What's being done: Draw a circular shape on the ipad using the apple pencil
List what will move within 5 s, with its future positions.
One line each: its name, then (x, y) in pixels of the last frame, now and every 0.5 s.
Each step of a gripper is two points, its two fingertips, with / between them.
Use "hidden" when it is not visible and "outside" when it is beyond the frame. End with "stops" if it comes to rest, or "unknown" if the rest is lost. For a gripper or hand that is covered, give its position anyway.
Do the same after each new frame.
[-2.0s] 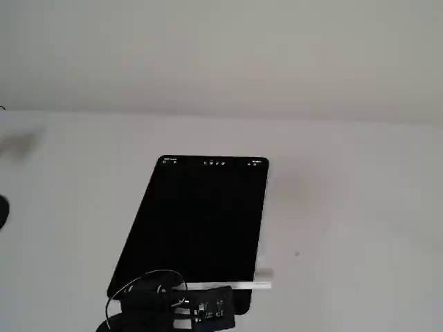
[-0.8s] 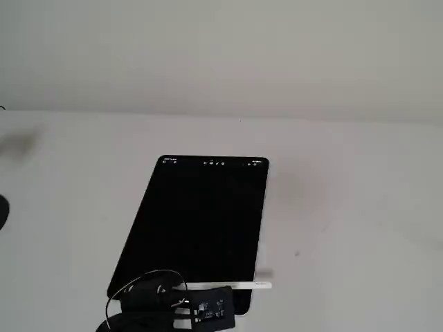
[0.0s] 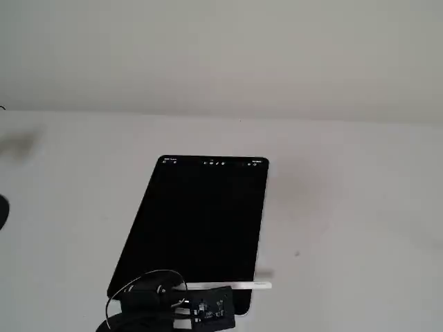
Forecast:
white apple pencil: (209, 286) (209, 286) (201, 253) (160, 189) (174, 166) (207, 165) (210, 167) (213, 169) (204, 171) (197, 174) (195, 176)
black robot gripper: (174, 278)/(172, 290) (174, 278)/(172, 290) (167, 256)/(170, 268) (145, 212)/(156, 216) (167, 194)/(178, 195) (199, 191)/(210, 193) (202, 192)/(213, 194) (205, 193)/(216, 195) (197, 196)/(208, 198) (192, 200)/(203, 201) (192, 202)/(203, 202)

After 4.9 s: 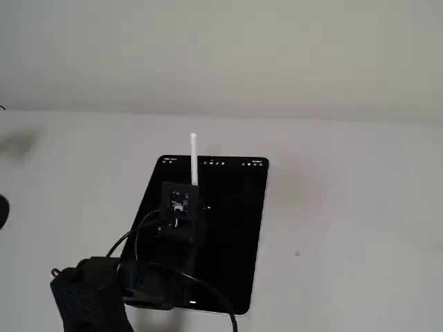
white apple pencil: (195, 176) (197, 174) (207, 168) (217, 170) (216, 165) (210, 161) (205, 152) (202, 149) (195, 177) (194, 224) (203, 264)
black robot gripper: (191, 202)/(202, 202) (195, 203)/(206, 201) (204, 199)/(215, 197) (209, 200)/(220, 200) (207, 193)/(218, 193) (202, 188)/(213, 188) (192, 177)/(204, 181) (177, 163)/(186, 173) (163, 183)/(170, 196) (164, 226)/(170, 239) (173, 262)/(175, 275)

